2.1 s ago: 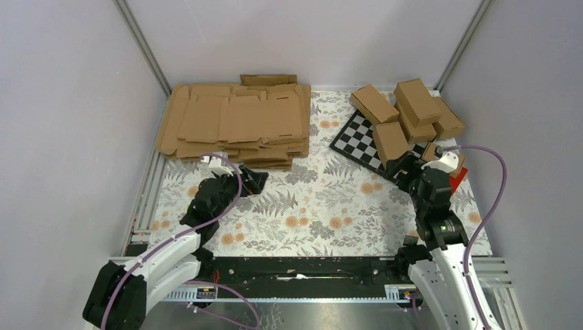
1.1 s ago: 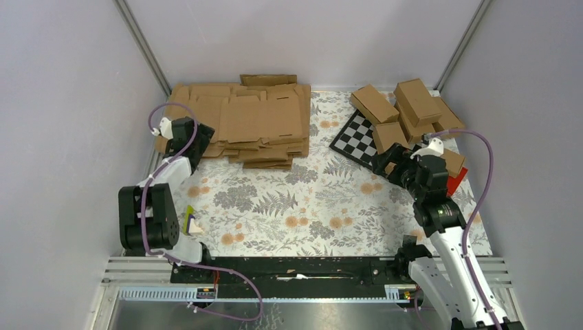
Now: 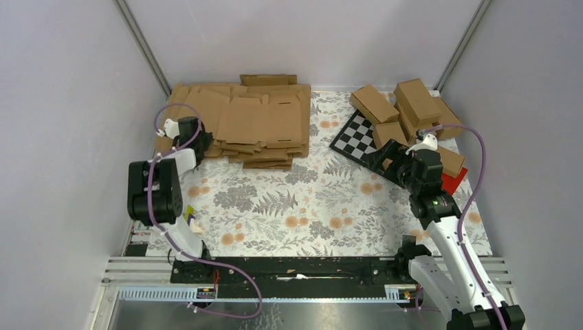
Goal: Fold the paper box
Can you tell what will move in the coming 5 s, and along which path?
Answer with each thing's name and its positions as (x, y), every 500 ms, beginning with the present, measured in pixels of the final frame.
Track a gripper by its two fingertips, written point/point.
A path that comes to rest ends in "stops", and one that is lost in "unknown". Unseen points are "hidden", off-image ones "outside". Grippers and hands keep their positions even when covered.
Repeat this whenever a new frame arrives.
brown cardboard box blank: (248, 115) (251, 116) (255, 116) (265, 116) (279, 115) (294, 114) (307, 112) (306, 120) (308, 162) (305, 188) (302, 196)
robot's left gripper: (207, 138)/(208, 135) (207, 118)/(222, 106) (217, 129)/(230, 120) (236, 129)/(236, 129) (240, 130)/(245, 122) (262, 127)/(264, 125) (276, 126)/(276, 126) (275, 108)/(275, 108) (272, 160)/(272, 160) (264, 185)/(264, 185) (262, 191)/(262, 191)
robot's right gripper: (368, 155)/(389, 163) (363, 152)/(383, 160) (358, 153)/(377, 161) (358, 150)/(377, 158) (357, 150)/(376, 158) (357, 148)/(376, 156) (358, 147)/(377, 155) (358, 147)/(376, 155) (357, 163)/(375, 172) (355, 191)/(372, 202) (350, 194)/(367, 204)

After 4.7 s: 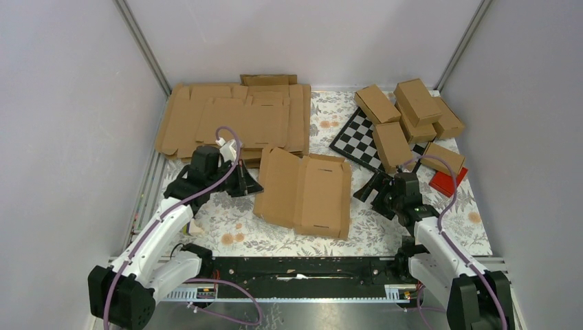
brown cardboard box blank: (303, 192) (302, 197) (306, 195) (311, 194) (309, 192) (309, 191) (310, 190) (311, 184) (317, 184) (318, 183) (315, 179)
robot's left gripper: (262, 188)/(262, 188) (262, 192)/(262, 192) (264, 190)/(264, 190) (275, 186)/(275, 186) (274, 194)/(282, 192) (272, 194)/(282, 193) (265, 189)/(279, 185) (281, 176)/(281, 176) (292, 188)/(292, 188) (290, 184)/(290, 184) (283, 184)/(283, 184)
robot's right gripper: (355, 194)/(372, 206) (348, 193)/(364, 202) (339, 196)/(349, 200) (340, 199)/(346, 200) (347, 189)/(347, 189) (349, 189)/(350, 189) (349, 190)/(350, 190) (343, 193)/(355, 194) (334, 184)/(348, 183) (337, 186)/(358, 188) (350, 185)/(363, 187)

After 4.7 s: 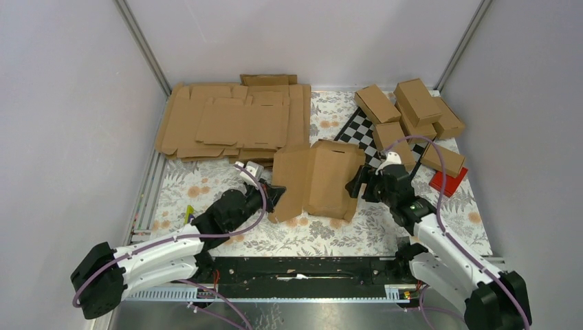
robot's left gripper: (284, 187)/(285, 187) (282, 185)/(282, 185) (283, 186)/(284, 186) (279, 184)/(279, 184) (280, 185)/(280, 185) (280, 185)/(280, 185) (284, 188)/(285, 188) (284, 186)/(284, 186) (294, 179)/(294, 179) (291, 186)/(291, 186) (291, 185)/(291, 185)
robot's right gripper: (346, 186)/(365, 188) (352, 185)/(358, 186) (345, 183)/(350, 183) (338, 185)/(355, 186) (328, 204)/(348, 201) (319, 215)/(340, 206) (323, 213)/(344, 205) (318, 214)/(339, 204) (317, 217)/(338, 207) (316, 210)/(339, 204) (323, 193)/(347, 192)

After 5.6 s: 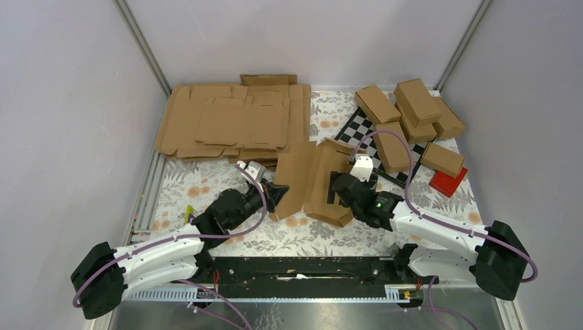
brown cardboard box blank: (315, 180) (317, 178) (317, 178) (316, 177) (315, 173) (316, 166) stops
robot's right gripper: (332, 190)/(358, 191) (342, 194)/(360, 195) (345, 190)/(370, 191) (345, 189)/(364, 189) (341, 186)/(350, 186) (331, 177)/(340, 176) (325, 184)/(341, 181) (316, 194)/(338, 184) (317, 200)/(338, 190) (321, 197)/(338, 190) (320, 190)/(335, 185)

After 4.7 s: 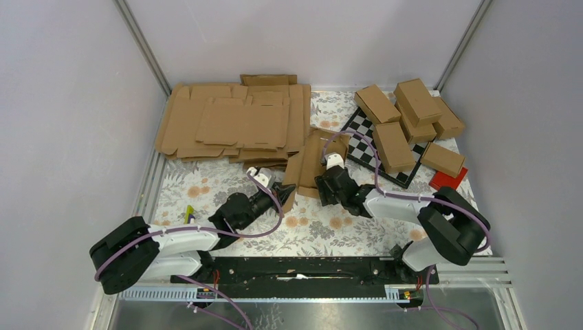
brown cardboard box blank: (314, 167) (312, 165) (311, 162) (312, 163) (312, 164) (316, 161) (306, 187) (301, 199) (298, 202) (292, 196) (291, 196)
robot's left gripper: (295, 185)/(295, 185) (297, 184)/(297, 184) (297, 184)/(297, 184) (296, 184)/(296, 184) (296, 184)/(296, 184) (298, 171)/(298, 171) (287, 182)/(287, 182) (284, 186)/(285, 187) (280, 175)/(288, 182) (241, 159)/(268, 163) (244, 209)/(264, 199)
robot's right gripper: (323, 194)/(338, 188) (319, 188)/(335, 183) (315, 185)/(337, 180) (312, 184)/(333, 181) (311, 187)/(334, 183) (316, 185)/(340, 180) (336, 182)/(362, 178) (331, 184)/(355, 180) (328, 190)/(349, 190) (326, 195)/(347, 194) (325, 191)/(345, 191)

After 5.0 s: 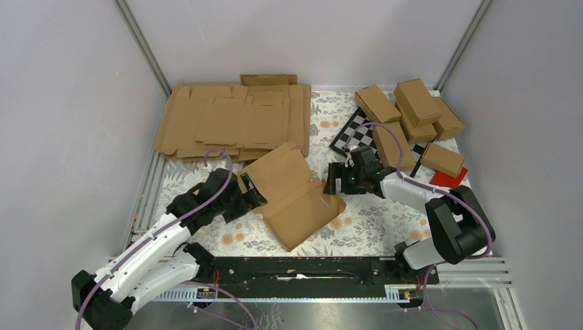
brown cardboard box blank: (291, 196) (291, 196) (291, 196) (294, 193) (301, 188) stops
robot's left gripper: (245, 212)/(265, 201) (258, 237)/(276, 226) (267, 237)/(280, 229) (274, 225)/(281, 222) (269, 218)/(286, 216) (264, 220)/(282, 217) (269, 222)/(284, 219) (263, 214)/(285, 212) (267, 203)/(290, 203) (264, 205)/(283, 205) (267, 214)/(272, 213)
robot's right gripper: (325, 191)/(344, 190) (324, 192)/(343, 191) (322, 194)/(341, 193) (323, 198)/(342, 198) (326, 203)/(345, 204) (329, 200)/(349, 204) (325, 200)/(343, 205) (330, 199)/(350, 203) (331, 194)/(351, 199) (332, 191)/(347, 199) (328, 190)/(337, 196)

